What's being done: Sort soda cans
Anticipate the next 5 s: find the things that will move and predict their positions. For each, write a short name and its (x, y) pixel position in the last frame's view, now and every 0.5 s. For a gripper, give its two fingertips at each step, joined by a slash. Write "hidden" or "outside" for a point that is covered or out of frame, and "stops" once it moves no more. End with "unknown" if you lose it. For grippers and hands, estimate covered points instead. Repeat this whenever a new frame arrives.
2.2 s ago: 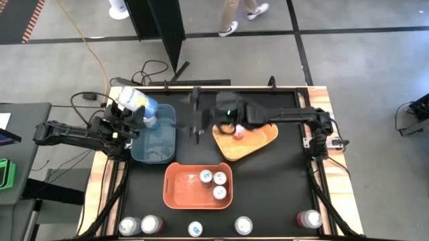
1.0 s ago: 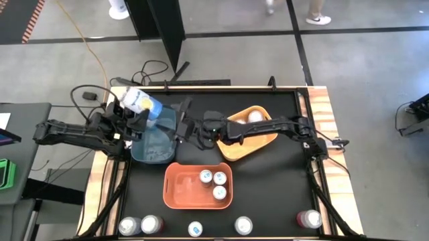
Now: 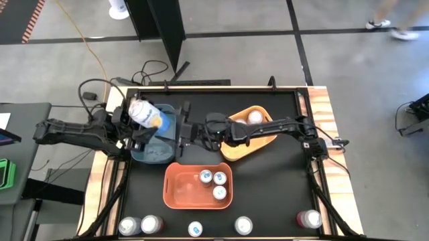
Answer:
blue and white can with yellow mark: (149, 116) (150, 122) (151, 123) (151, 125) (151, 125) (151, 125) (151, 125) (151, 125) (153, 122) stops
left gripper: (158, 128)/(153, 109) (158, 134)/(156, 114) (159, 136)/(157, 116) (160, 137)/(158, 117) (160, 137)/(159, 116) (161, 139)/(160, 114) (152, 136)/(154, 111) (145, 134)/(148, 109) (145, 131)/(147, 106) (150, 130)/(153, 106) (157, 133)/(160, 111)
right gripper: (156, 136)/(162, 111) (157, 140)/(162, 115) (157, 140)/(162, 116) (158, 140)/(162, 117) (159, 138)/(162, 118) (159, 138)/(162, 118) (158, 139)/(162, 118) (158, 139)/(162, 118) (160, 136)/(164, 115) (162, 134)/(165, 113) (164, 136)/(166, 115)

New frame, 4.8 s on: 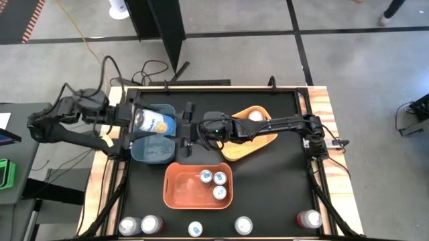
blue and white can with yellow mark: (156, 123) (157, 124) (157, 125) (157, 125) (158, 124) (160, 123) (161, 122) (164, 120) stops
left gripper: (157, 133)/(160, 110) (158, 134)/(161, 112) (158, 134)/(161, 113) (159, 134)/(161, 113) (159, 134)/(161, 113) (161, 133)/(163, 114) (163, 132)/(165, 114) (165, 129)/(166, 113) stops
right gripper: (164, 136)/(166, 114) (165, 137)/(167, 116) (166, 137)/(167, 116) (166, 137)/(167, 116) (166, 138)/(167, 117) (168, 141)/(169, 118) (170, 144)/(171, 120) (186, 144)/(186, 118) (220, 142)/(220, 114) (241, 146)/(241, 116) (242, 146)/(241, 117)

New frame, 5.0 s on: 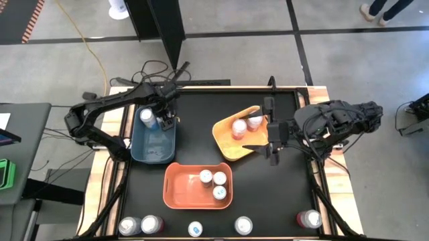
left gripper: (165, 127)/(164, 112) (166, 127)/(164, 113) (166, 127)/(164, 113) (166, 128)/(164, 111) (166, 127)/(164, 109) (174, 133)/(172, 112) (183, 149)/(180, 128) (187, 163)/(187, 143) stops
right gripper: (242, 146)/(241, 117) (237, 150)/(235, 122) (235, 152)/(231, 125) (235, 152)/(231, 125) (235, 152)/(231, 125) (235, 152)/(231, 125) (249, 159)/(247, 135) (263, 204)/(257, 179) (259, 218)/(244, 195) (249, 232)/(235, 213) (248, 234)/(235, 216)

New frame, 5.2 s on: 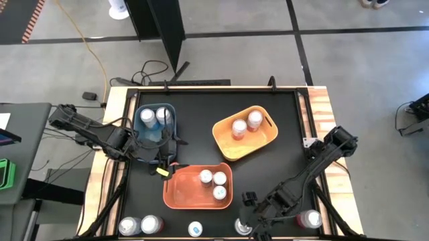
blue and white can: (243, 225) (243, 225) (243, 226) (242, 224) (241, 221) (242, 220) (241, 215) (231, 200) (221, 184) (214, 176) (212, 176)
left gripper: (190, 165)/(188, 143) (190, 166)/(189, 145) (190, 166)/(189, 145) (190, 166)/(189, 145) (190, 166)/(189, 145) (192, 170)/(192, 148) (199, 182)/(203, 160) (203, 185)/(207, 162) (206, 187)/(211, 165) stops
right gripper: (248, 234)/(235, 217) (248, 234)/(235, 216) (247, 235)/(235, 217) (245, 232)/(236, 216) (244, 229)/(236, 214) (244, 228)/(236, 213) (242, 224)/(235, 208) (230, 209)/(226, 192) (219, 194)/(216, 176) (212, 185)/(210, 168) (210, 185)/(208, 168)

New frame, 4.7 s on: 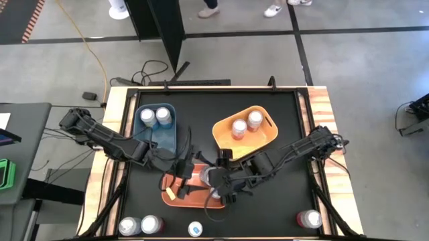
blue and white can: (212, 176) (211, 175) (206, 176) (203, 178) (200, 179) (199, 180) (199, 180) (199, 180) (198, 180) stops
left gripper: (208, 188)/(214, 165) (209, 187)/(214, 165) (200, 185)/(205, 162) (201, 187)/(206, 165) (204, 191)/(209, 170) (203, 192)/(209, 171) (199, 192)/(206, 170) (195, 191)/(204, 169) (196, 190)/(205, 169) (201, 189)/(207, 172) (201, 189)/(207, 172)
right gripper: (210, 185)/(208, 168) (209, 185)/(208, 167) (205, 185)/(203, 167) (202, 187)/(200, 169) (199, 189)/(197, 171) (198, 189)/(197, 171) (198, 189)/(197, 171) (198, 189)/(197, 171) (197, 189)/(196, 171) (196, 188)/(195, 169) (196, 189)/(194, 168)

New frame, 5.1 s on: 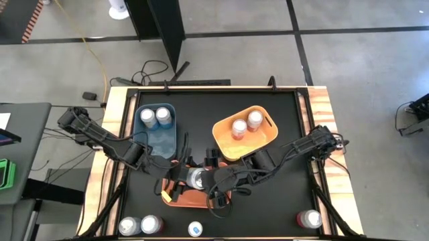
blue and white can: (196, 178) (192, 178) (187, 177) (159, 161) (155, 165) (154, 193) (166, 181) (177, 170) (189, 158) (193, 153) (197, 147)
left gripper: (201, 189)/(206, 172) (200, 190)/(206, 171) (200, 191)/(205, 169) (166, 179)/(176, 157) (163, 184)/(174, 159) (165, 208)/(175, 191) (177, 193)/(184, 176) (189, 179)/(194, 160) (201, 165)/(203, 144) (204, 162)/(206, 139) (207, 159)/(208, 134)
right gripper: (196, 189)/(194, 167) (203, 199)/(203, 174) (210, 210)/(211, 181) (203, 206)/(207, 180) (193, 191)/(198, 165) (186, 197)/(186, 169) (191, 190)/(191, 163) (195, 184)/(195, 157) (200, 177)/(200, 151) (196, 169)/(198, 143) (192, 161)/(197, 135)

